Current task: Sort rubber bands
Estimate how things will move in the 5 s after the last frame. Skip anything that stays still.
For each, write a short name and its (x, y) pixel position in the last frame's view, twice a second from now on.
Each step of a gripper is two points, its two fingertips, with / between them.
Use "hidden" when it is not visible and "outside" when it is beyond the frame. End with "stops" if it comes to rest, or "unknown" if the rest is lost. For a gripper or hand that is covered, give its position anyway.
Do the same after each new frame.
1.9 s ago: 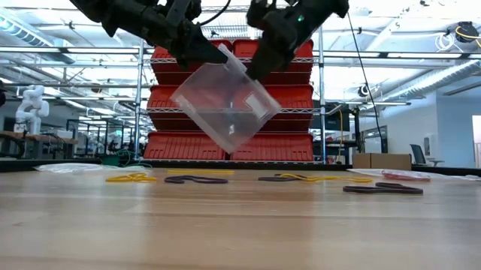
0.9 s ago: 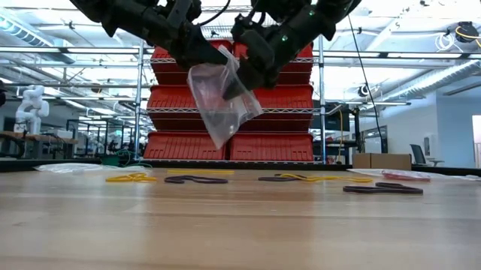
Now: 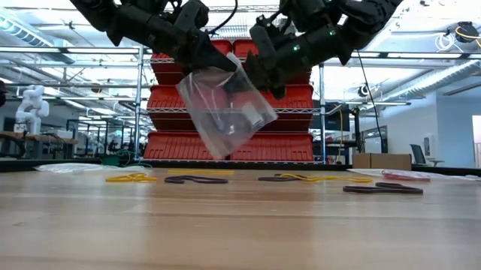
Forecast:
clear plastic zip bag: (226, 106) (224, 94) (245, 92) (240, 86) (233, 82) (228, 84) (237, 90) (238, 97) (239, 103) stops
robot's left gripper: (235, 68)/(235, 68) (239, 60)/(239, 60) (242, 52)/(242, 52) (245, 44)/(245, 44) (250, 43)/(250, 43) (248, 51)/(248, 51) (246, 52)/(246, 52) (244, 51)/(244, 51) (240, 59)/(240, 59) (236, 64)/(236, 64) (237, 56)/(237, 56)
robot's right gripper: (224, 87)/(226, 89) (225, 87)/(231, 97) (248, 56)/(250, 68) (238, 69)/(238, 70) (230, 81)/(230, 81) (228, 75)/(234, 88) (242, 57)/(247, 74) (255, 37)/(258, 54) (283, 32)/(284, 49) (337, 71)/(343, 90) (383, 188)/(403, 188)

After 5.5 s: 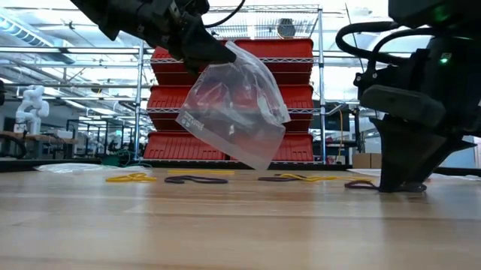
clear plastic zip bag: (237, 107) (241, 103) (253, 86) (259, 73) (262, 66) (262, 66) (263, 63) (264, 59) (266, 56) (264, 62) (256, 82)
purple rubber band: (386, 187) (386, 183) (335, 90) (290, 18) (293, 11) (285, 9) (287, 16) (289, 23) (278, 36) (264, 58) (258, 89)
robot's left gripper: (234, 59)/(234, 59) (237, 54)/(237, 54) (243, 40)/(243, 40) (246, 28)/(246, 28) (247, 21)/(247, 21) (247, 22)/(247, 22) (248, 20)/(248, 20) (248, 14)/(248, 14) (249, 8)/(249, 8) (248, 12)/(248, 12) (244, 38)/(244, 38)
robot's right gripper: (390, 201)/(414, 195) (385, 207)/(387, 206) (329, 86)/(329, 86) outside outside outside outside (276, 6)/(276, 6) (274, 19)/(274, 19) (256, 10)/(260, 20) outside/(297, 8)

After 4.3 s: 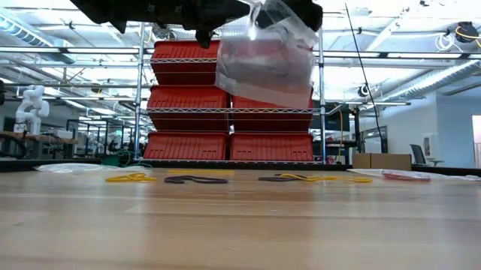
clear plastic zip bag: (267, 54) (259, 74) (242, 85) (224, 89) (216, 93) (216, 95) (216, 95) (216, 95) (216, 95) (216, 95) (218, 91)
purple rubber band: (267, 46) (260, 77) (245, 94) (227, 99) (220, 103) stops
purple rubber band: (283, 178) (283, 178) (283, 178) (283, 178) (283, 178) (283, 178) (283, 177) (271, 122) (265, 83) (273, 57) (258, 25)
yellow rubber band: (326, 178) (326, 178) (326, 178) (326, 178) (326, 178) (326, 178) (327, 178) (307, 167) (272, 151) (284, 169) (289, 175)
robot's left gripper: (249, 10)/(249, 10) (246, 26)/(246, 26) (233, 43)/(233, 43) (211, 47)/(211, 47) (209, 55)/(209, 55) (208, 57)/(208, 57) (208, 57)/(208, 57) (208, 57)/(208, 57) (208, 56)/(208, 56) (208, 56)/(208, 56) (209, 50)/(209, 50)
robot's right gripper: (259, 22)/(260, 26) (274, 1)/(277, 16) (317, 39)/(318, 48) (307, 135)/(311, 139) (291, 149)/(298, 151) (286, 172)/(292, 174) (289, 172)/(289, 172) (265, 91)/(265, 91) (262, 42)/(262, 42) (276, 17)/(276, 17) outside

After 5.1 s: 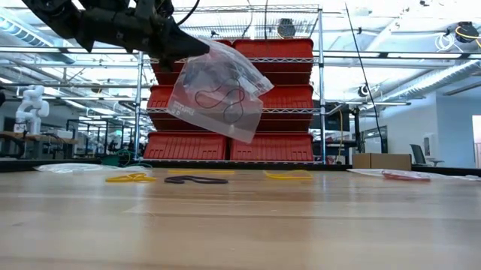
clear plastic zip bag: (219, 91) (225, 83) (232, 75) (234, 69) (236, 65) (235, 64) (233, 64) (229, 69) (222, 85) (200, 89) (177, 87)
purple rubber band: (220, 103) (227, 94) (234, 85) (236, 79) (238, 76) (235, 76) (233, 76) (230, 83) (225, 99) (205, 102) (182, 101)
purple rubber band: (254, 18) (254, 13) (254, 9) (244, 18) (253, 22) (247, 36) (242, 51) (237, 66) (233, 82) (211, 87) (189, 91)
robot's left gripper: (209, 49)/(209, 49) (209, 40)/(209, 40) (215, 33)/(215, 33) (217, 27)/(217, 27) (217, 24)/(217, 24) (217, 20)/(217, 20) (217, 20)/(217, 20) (217, 21)/(217, 21) (215, 43)/(215, 43) (192, 50)/(192, 50) (170, 48)/(170, 48)
robot's right gripper: outside outside outside outside outside (241, 20)/(241, 20) (236, 17)/(236, 17) (227, 26)/(228, 30) (271, 18)/(271, 26) (261, 83)/(261, 87) (197, 144)/(202, 146)

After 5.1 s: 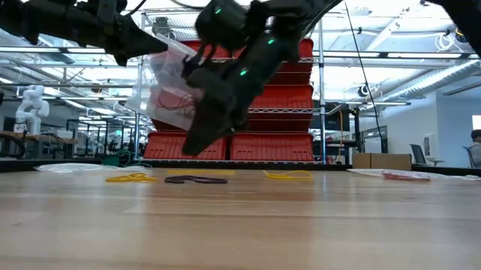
clear plastic zip bag: (173, 86) (162, 86) (172, 82) (181, 78) (189, 75) (188, 73) (188, 71) (190, 73) (193, 77) (193, 83) (191, 88)
purple rubber band: (178, 101) (168, 101) (177, 98) (186, 94) (193, 92) (191, 93) (189, 95) (192, 97) (199, 100) (193, 106) (189, 113)
purple rubber band: (186, 92) (174, 93) (183, 90) (192, 87) (199, 85) (198, 88) (197, 90) (200, 93) (206, 97) (201, 104) (198, 111)
purple rubber band: (196, 179) (196, 178) hidden hidden hidden hidden (189, 32) (201, 45) (219, 68) (217, 87) (211, 98)
robot's left gripper: (167, 48)/(167, 48) (158, 48)/(158, 48) (158, 49)/(158, 49) (161, 53)/(161, 53) (176, 35)/(176, 35) (176, 34)/(176, 34) (175, 32)/(175, 32) (178, 35)/(178, 35) (179, 38)/(179, 38) (179, 39)/(179, 39) (179, 44)/(179, 44)
robot's right gripper: (186, 150)/(193, 152) (188, 184)/(194, 181) (201, 175)/(201, 175) (201, 50)/(201, 50) outside (192, 20)/(192, 20) (200, 48)/(200, 48) (190, 53)/(190, 54) (210, 50)/(210, 59) (245, 23)/(246, 32) (285, 93)/(285, 93)

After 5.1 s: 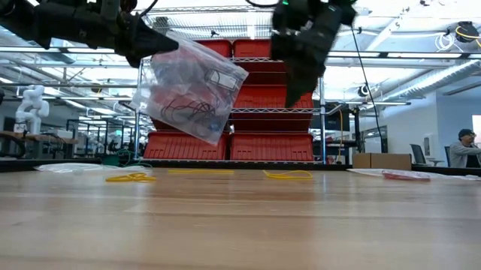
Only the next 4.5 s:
clear plastic zip bag: (190, 89) (186, 105) (180, 140) (185, 147) (195, 169) (196, 174) (191, 174) (186, 173) (182, 173) (179, 173)
purple rubber band: (189, 114) (184, 130) (186, 162) (192, 169) (195, 174) (195, 175) (192, 175) (189, 174) stops
purple rubber band: (198, 113) (193, 129) (198, 158) (204, 166) (204, 173) (204, 175) (202, 174) (199, 173) (197, 173) (195, 173)
purple rubber band: (210, 100) (201, 124) (200, 158) (207, 166) (207, 174) (206, 175) (204, 175) (201, 173) (199, 173) (197, 173)
robot's left gripper: (178, 46)/(178, 46) (176, 65)/(176, 65) (175, 111)/(174, 111) (184, 112)/(180, 104) (190, 110)/(188, 100) (187, 120)/(189, 109) (186, 124)/(187, 114) (189, 120)/(192, 111) stops
robot's right gripper: (287, 105)/(287, 105) (273, 106)/(274, 107) (272, 104)/(272, 105) (271, 96)/(273, 105) (264, 133)/(268, 142) (237, 166)/(248, 177) (239, 164)/(250, 174) (242, 163)/(243, 163) (239, 159)/(240, 160) (230, 163)/(241, 174)

